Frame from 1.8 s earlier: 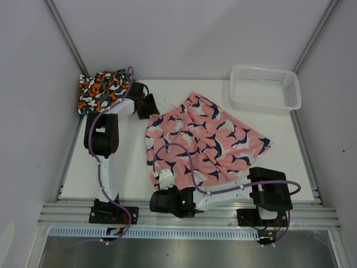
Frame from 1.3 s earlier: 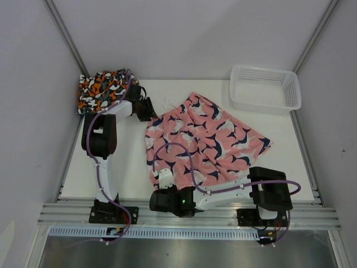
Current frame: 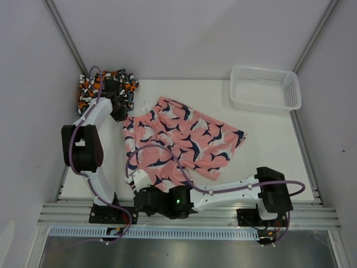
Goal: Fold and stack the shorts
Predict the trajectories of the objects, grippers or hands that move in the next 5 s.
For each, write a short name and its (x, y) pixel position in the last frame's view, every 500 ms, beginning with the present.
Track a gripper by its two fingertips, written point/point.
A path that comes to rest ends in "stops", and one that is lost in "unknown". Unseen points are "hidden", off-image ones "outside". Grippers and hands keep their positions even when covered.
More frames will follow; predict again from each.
pink shark-print shorts: (175, 143) (178, 138) (188, 135) (193, 131) (196, 126) (197, 122) (199, 120) (199, 120) (199, 120) (199, 120) (200, 123)
robot's left gripper: (125, 119)/(125, 119) (129, 105)/(129, 105) (139, 101)/(139, 101) (141, 93)/(141, 93) (151, 86)/(151, 86) (158, 81)/(158, 81) (166, 78)/(165, 62) (148, 74)/(152, 58) (150, 95)/(159, 83) (152, 105)/(163, 95) (157, 109)/(166, 99)
robot's right gripper: (143, 201)/(143, 201) (183, 144)/(183, 144) (215, 126)/(215, 126) (237, 120)/(237, 120) (243, 120)/(243, 120) (243, 121)/(243, 121) (243, 125)/(244, 125) (240, 118)/(253, 124) (226, 129)/(238, 135) (196, 123)/(202, 125) (193, 142)/(193, 142)

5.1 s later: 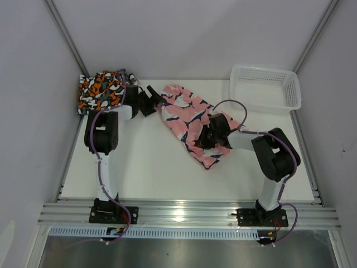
pink shark-print shorts: (200, 124) (208, 141) (208, 141) (208, 141) (208, 141) (208, 143) (209, 144) (208, 144) (201, 141) (196, 141) (188, 145)
robot's left gripper: (156, 111)/(166, 101) (156, 125)/(166, 116) (159, 127)/(168, 118) (159, 126)/(167, 117) (159, 124)/(167, 116) (161, 122)/(169, 113) (166, 121)/(172, 115) (169, 119)/(169, 119) (160, 110)/(160, 110) (158, 112)/(158, 112) (162, 115)/(162, 115)
robot's right gripper: (195, 146)/(195, 146) (216, 160)/(216, 160) (222, 157)/(224, 158) (192, 131)/(194, 132) (172, 121)/(173, 121) (177, 129)/(178, 129) (177, 131)/(179, 131) (178, 132)/(180, 133) (191, 133)/(194, 134) (187, 142)/(187, 142) (168, 144)/(168, 144)

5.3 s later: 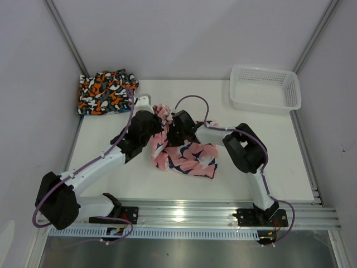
pink shark-print shorts: (184, 146) (185, 147) (189, 148) (193, 149) (195, 150) (196, 151) stops
robot's left gripper: (160, 119)/(160, 119) (157, 119)/(158, 119) (164, 120)/(164, 120) (185, 123)/(185, 123) (203, 138)/(203, 138) (204, 139)/(204, 139) (205, 141)/(207, 141) (202, 139)/(221, 139) (182, 129)/(200, 126) (177, 137)/(193, 135) (189, 135)/(203, 133)
robot's right gripper: (166, 146)/(166, 146) (184, 130)/(184, 130) (213, 151)/(213, 151) (216, 161)/(216, 161) (215, 159)/(215, 159) (215, 159)/(215, 159) (216, 160)/(216, 160) (217, 160)/(217, 160) (225, 152)/(232, 155) (208, 144)/(212, 146) (212, 162)/(213, 163)

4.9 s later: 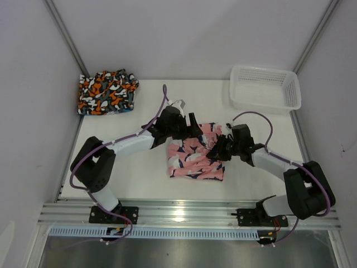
robot's left gripper: (188, 135)/(202, 133) (187, 135)/(201, 131) (182, 132)/(195, 126) (177, 131)/(190, 127) (189, 153)/(202, 153) (185, 165)/(197, 166) (180, 154)/(193, 154) (159, 160)/(174, 156) (163, 133)/(177, 128) (171, 121)/(185, 118) (172, 114)/(185, 111)
robot's right gripper: (207, 156)/(209, 156) (210, 162)/(211, 163) (211, 158)/(212, 158) (203, 139)/(205, 140) (206, 141)/(207, 142) (206, 141)/(207, 142) (208, 133)/(212, 136) (213, 145)/(225, 150) (209, 177)/(220, 185) (198, 175)/(208, 187) (201, 162)/(206, 175)

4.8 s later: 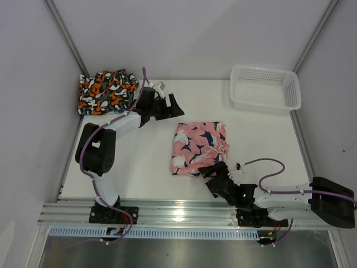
pink shark-print shorts: (200, 149) (199, 145) (179, 144) (183, 167) (189, 162) stops
robot's left gripper: (171, 116)/(184, 114) (169, 116)/(182, 113) (143, 110)/(159, 104) (154, 118)/(170, 114) (153, 147)/(168, 143) (158, 150)/(172, 147) (151, 155)/(166, 151) (162, 154)/(174, 151) (165, 157)/(174, 154) (166, 159)/(173, 158) (169, 159)/(176, 159)
robot's right gripper: (199, 169)/(206, 182) (202, 165)/(203, 167) (184, 167)/(184, 167) (210, 171)/(210, 171) (208, 153)/(222, 157) (210, 158)/(224, 163) (205, 161)/(217, 165) (203, 160)/(216, 164) (204, 160)/(215, 164) (207, 163)/(214, 164) (208, 165)/(211, 166)

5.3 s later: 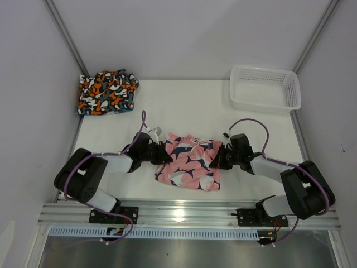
pink shark-print shorts: (189, 163) (180, 143) (160, 106) (141, 89) (131, 78) (127, 75) (121, 74) (112, 75) (110, 80) (110, 87) (110, 87)
robot's left gripper: (172, 160)/(173, 160) (171, 134)/(171, 134) (147, 100)/(147, 100) (128, 80)/(128, 80) (112, 70)/(112, 70) (110, 71)/(110, 71) (103, 64)/(103, 64) (91, 73)/(91, 73) (90, 79)/(90, 79) (78, 90)/(90, 78) (84, 69)/(99, 57)
robot's right gripper: (209, 166)/(209, 166) (198, 146)/(198, 146) (174, 111)/(174, 111) (150, 92)/(150, 92) (147, 82)/(147, 82) (145, 82)/(145, 82) (147, 77)/(153, 82) (158, 90)/(165, 96) (155, 87)/(162, 91) (155, 92)/(163, 96) (156, 88)/(165, 90)

